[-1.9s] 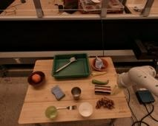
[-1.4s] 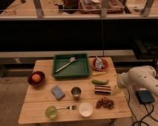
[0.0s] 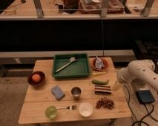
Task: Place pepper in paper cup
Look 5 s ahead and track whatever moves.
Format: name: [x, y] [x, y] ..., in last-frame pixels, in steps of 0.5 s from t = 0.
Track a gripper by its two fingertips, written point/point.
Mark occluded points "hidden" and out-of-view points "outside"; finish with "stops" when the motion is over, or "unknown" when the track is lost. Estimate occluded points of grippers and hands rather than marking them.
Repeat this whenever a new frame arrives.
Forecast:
robot's right gripper: [113, 88]/[114, 72] [109, 81]/[106, 68] [106, 81]/[103, 73] [104, 83]/[101, 72] [101, 84]/[98, 73] [99, 84]/[97, 74] [99, 85]/[96, 74] [96, 83]/[94, 74] [95, 84]/[93, 77] [95, 85]/[94, 77] [96, 81]/[96, 79]

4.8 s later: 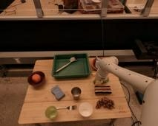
green pepper: [101, 82] [100, 80] [98, 81] [95, 83] [91, 89] [89, 93] [84, 102] [86, 106] [86, 107] [86, 109] [88, 108]
robot's right gripper: [96, 83]/[95, 79] [96, 80]/[96, 79] [94, 82]/[94, 81] [93, 83]/[92, 82] [85, 91]/[85, 90] [85, 93]/[84, 92] [79, 104]/[79, 103] [80, 108]/[79, 107] [79, 110]/[79, 108] [81, 111]/[80, 110] [86, 116]/[79, 105]

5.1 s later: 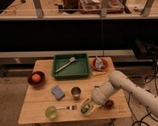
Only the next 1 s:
white paper cup: [88, 108] [86, 105] [87, 105]
robot's right gripper: [87, 116]/[79, 103] [88, 116]/[77, 97] [87, 115]/[76, 96]

